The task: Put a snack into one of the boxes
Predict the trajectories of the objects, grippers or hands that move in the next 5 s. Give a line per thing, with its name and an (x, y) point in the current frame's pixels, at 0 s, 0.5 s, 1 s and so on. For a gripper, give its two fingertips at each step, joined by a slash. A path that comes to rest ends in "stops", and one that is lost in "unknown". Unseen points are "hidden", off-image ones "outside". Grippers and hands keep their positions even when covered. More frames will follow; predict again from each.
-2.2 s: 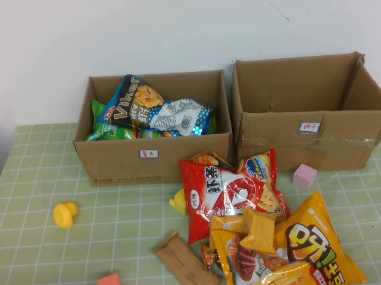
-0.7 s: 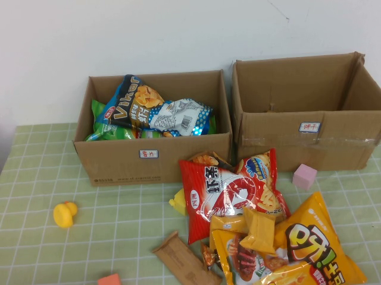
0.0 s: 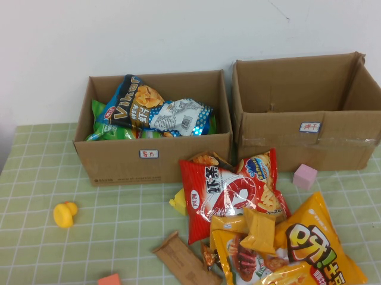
small yellow snack packet: (259, 231) (259, 231) (259, 231) (259, 231) (259, 231) (259, 231) (260, 235) (266, 226) (287, 162) (308, 98) (313, 90)
robot's right gripper: outside outside outside (362, 233)/(362, 233) (278, 212)/(278, 212) (256, 223)/(262, 216) (240, 236)/(268, 223) (252, 229)/(263, 223) (308, 100)/(322, 92) (307, 58)/(320, 55) (296, 78)/(320, 74)

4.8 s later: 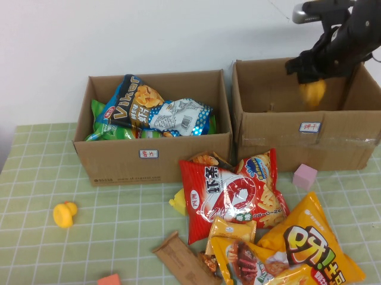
red shrimp cracker bag: (232, 195) (232, 195) (232, 195) (232, 195) (232, 195) (232, 195) (236, 192) (220, 147) (193, 89) (179, 94) (164, 100)
robot's right gripper: (300, 79)/(318, 75) (312, 67)/(324, 64) (287, 81)/(287, 81) (249, 161)/(249, 161) (241, 194)/(239, 179) (234, 197)/(230, 170) (233, 197)/(233, 185) (221, 148)/(223, 139) (190, 67)/(193, 57) (161, 66)/(165, 58) (162, 97)/(165, 89)

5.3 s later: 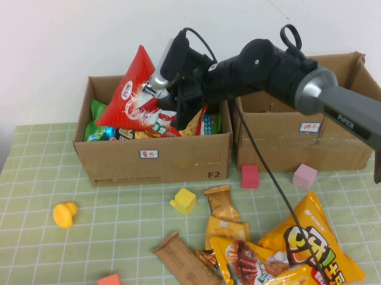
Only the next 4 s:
red shrimp cracker bag: (155, 103) (159, 108) (162, 110) stops
robot's right gripper: (162, 105)/(165, 98) (169, 117)/(173, 110) (172, 115)/(179, 106) (195, 69)/(206, 57) outside outside outside outside outside

